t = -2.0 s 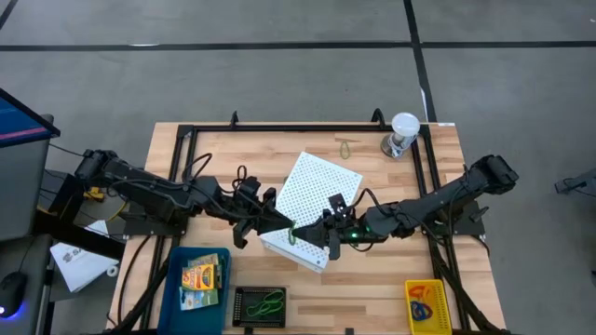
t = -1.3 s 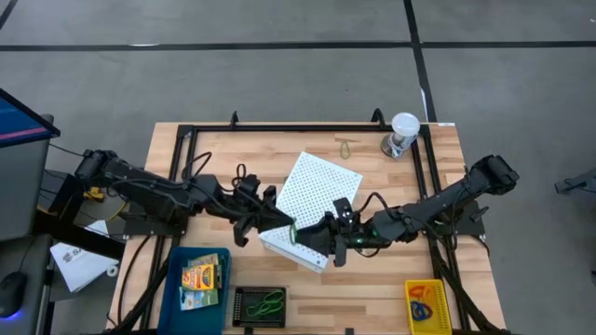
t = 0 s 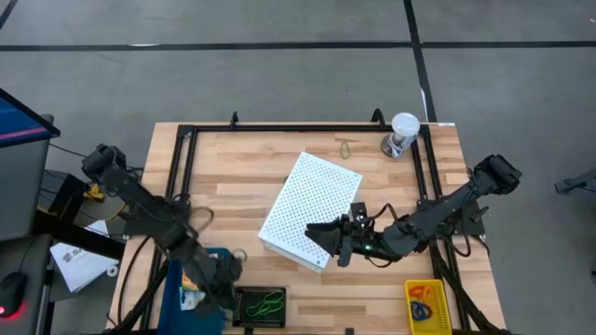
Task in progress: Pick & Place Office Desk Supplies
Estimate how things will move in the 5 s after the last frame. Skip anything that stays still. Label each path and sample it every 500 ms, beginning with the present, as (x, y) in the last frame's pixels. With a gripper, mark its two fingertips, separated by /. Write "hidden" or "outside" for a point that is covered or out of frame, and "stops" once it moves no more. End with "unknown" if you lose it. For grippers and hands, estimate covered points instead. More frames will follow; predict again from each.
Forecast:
green rubber band: (233, 312) hidden (269, 303) stops
robot's left gripper: (234, 310)/(234, 310) (264, 319)/(264, 319) (271, 299)/(271, 299) (264, 303)/(265, 309) (263, 304)/(263, 314) (274, 216)/(277, 222) (256, 140)/(261, 142) (266, 125)/(270, 122) (275, 138)/(280, 131) (273, 161)/(279, 153) (285, 185)/(291, 177)
robot's right gripper: (305, 230)/(307, 225) (323, 233)/(325, 227) (349, 236)/(351, 227) (350, 234)/(352, 226) (351, 225)/(354, 217) (372, 201)/(375, 193) (376, 168)/(382, 166) (377, 145)/(384, 147) (373, 141)/(379, 146) (363, 146)/(370, 152) (368, 144)/(374, 151)

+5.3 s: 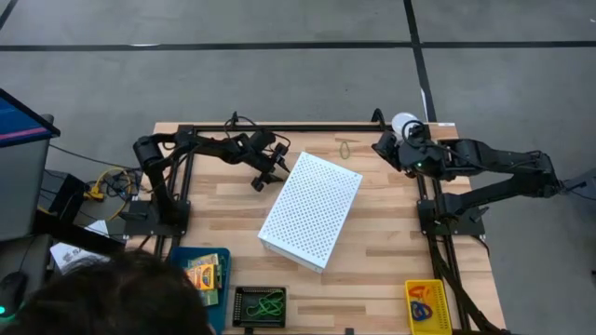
green rubber band: (287, 181) (287, 181) (287, 181) (287, 181) (286, 179) (281, 171) (273, 158) (268, 182) (263, 244) (262, 293) (261, 297)
robot's left gripper: (284, 180)/(289, 173) (281, 184)/(287, 176) (283, 183)/(288, 176) (288, 187)/(292, 181) (288, 185)/(288, 185) (283, 171)/(283, 171) (270, 154)/(270, 154) (266, 169)/(266, 169) (267, 238)/(267, 238) (263, 299)/(263, 299) (251, 309)/(252, 309)
robot's right gripper: (371, 145)/(378, 152) (372, 145)/(379, 152) (372, 145)/(379, 152) (371, 148)/(378, 154) (370, 148)/(377, 154) (371, 144)/(378, 151) (367, 143)/(374, 147) (376, 148)/(383, 149) (382, 162)/(387, 160) (380, 180)/(384, 175) (381, 185)/(386, 180)

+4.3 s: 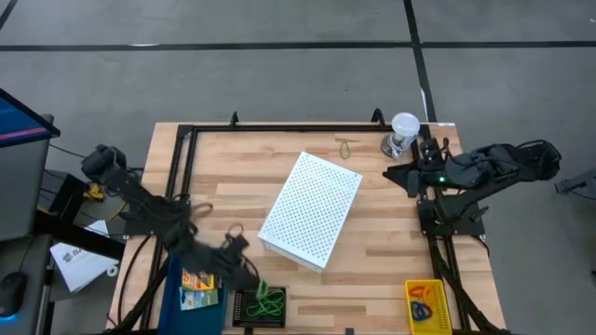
green rubber band: (262, 291) (261, 296) (261, 300) stops
robot's left gripper: (267, 283)/(267, 283) (255, 305)/(255, 305) (246, 308)/(249, 311) (246, 301)/(254, 310) (258, 223)/(264, 228) (254, 161)/(260, 164) (244, 116)/(251, 115) (262, 91)/(265, 88) (268, 84)/(271, 81) (267, 79)/(269, 77) (267, 78)/(269, 76)
robot's right gripper: (382, 173)/(386, 169) (380, 185)/(385, 180) (381, 183)/(385, 179) (374, 188)/(379, 183) (369, 175)/(376, 171) (356, 139)/(363, 137) (335, 124)/(342, 125) (335, 134)/(343, 134) (336, 134)/(345, 132) (344, 143)/(352, 141) (341, 148)/(349, 145)

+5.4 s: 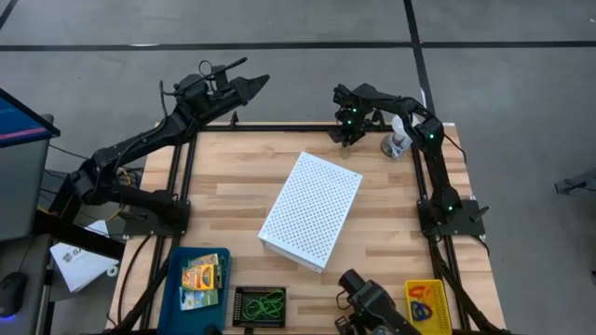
green rubber band: (345, 150) (346, 143) (339, 144) (332, 145) (325, 155) (314, 201) (303, 247) (301, 245) (299, 243) (292, 248) (262, 286)
robot's left gripper: (267, 78)/(269, 76) (265, 75)/(266, 74) (265, 76)/(267, 75) (271, 97)/(273, 97) (280, 146)/(282, 151) (274, 199)/(277, 209) (290, 230)/(294, 242) (299, 224)/(304, 235) (301, 236)/(302, 238) (297, 246)/(297, 246) (266, 280)/(266, 280)
robot's right gripper: (343, 148)/(349, 146) (344, 148)/(344, 148) (340, 133)/(340, 133) (336, 119)/(336, 119) (323, 148)/(323, 148) (313, 204)/(313, 204) (301, 233)/(301, 233) (297, 231)/(297, 231) (297, 231)/(297, 231) (293, 233)/(295, 231) (291, 233)/(296, 226)

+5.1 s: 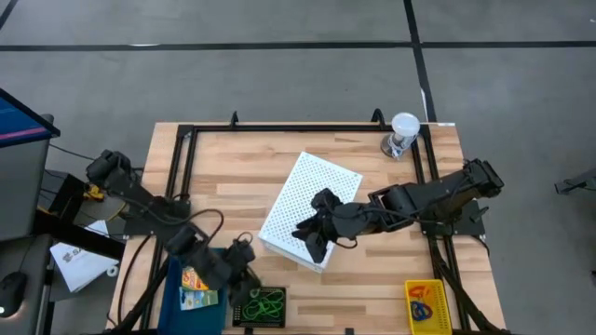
green rubber band: (255, 295) hidden hidden (254, 308) stops
robot's left gripper: (261, 285)/(261, 285) (261, 303)/(261, 303) (258, 306)/(258, 308) (254, 302)/(258, 314) (249, 297)/(251, 313) (259, 264)/(261, 279) (216, 251)/(220, 265) (208, 243)/(211, 258) (210, 248)/(212, 263) (217, 239)/(217, 255) (212, 241)/(213, 254)
robot's right gripper: (292, 234)/(296, 227) (303, 247)/(307, 240) (307, 250)/(312, 244) (310, 250)/(315, 243) (311, 249)/(316, 243) (312, 249)/(317, 242) (319, 254)/(324, 247) stops

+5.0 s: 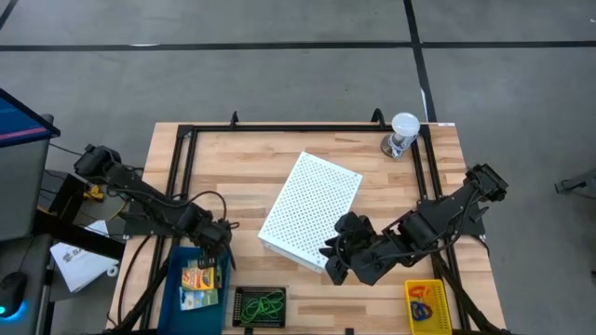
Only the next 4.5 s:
green rubber band: (268, 305) (268, 305) (281, 305) (286, 304) stops
green rubber band: (261, 303) (261, 303) (273, 302) (277, 301) stops
green rubber band: (252, 308) (252, 308) (264, 304) (269, 302) stops
blue plastic tray: (195, 292) (196, 290) (205, 280) (205, 280) (204, 283) (203, 280) (225, 264) (278, 217) (313, 175) (323, 168)
black mesh basket: (259, 307) (259, 307) (274, 304) (280, 302) stops
yellow crayon box: (198, 277) (198, 274) (201, 264) (200, 264) (200, 268) (198, 262) (216, 244) (264, 203) (294, 167) (299, 159)
light blue-green supply pack: (198, 298) (200, 295) (209, 284) (208, 285) (207, 291) (205, 288) (227, 272) (283, 227) (321, 184) (331, 176)
robot's left gripper: (212, 241)/(213, 254) (211, 247)/(211, 248) (205, 237)/(205, 237) (205, 239)/(205, 239) (209, 242)/(209, 242) (208, 239)/(208, 239) (219, 222)/(219, 222) (260, 182)/(260, 182) (285, 153)/(285, 153) (291, 149)/(291, 149)
robot's right gripper: (319, 251)/(325, 244) (320, 252)/(325, 245) (320, 252)/(325, 245) (319, 250)/(324, 243) (318, 249)/(324, 242) (318, 249)/(323, 243) (320, 252)/(325, 245) (334, 266)/(340, 259) (346, 266)/(351, 259) (346, 261)/(352, 255)

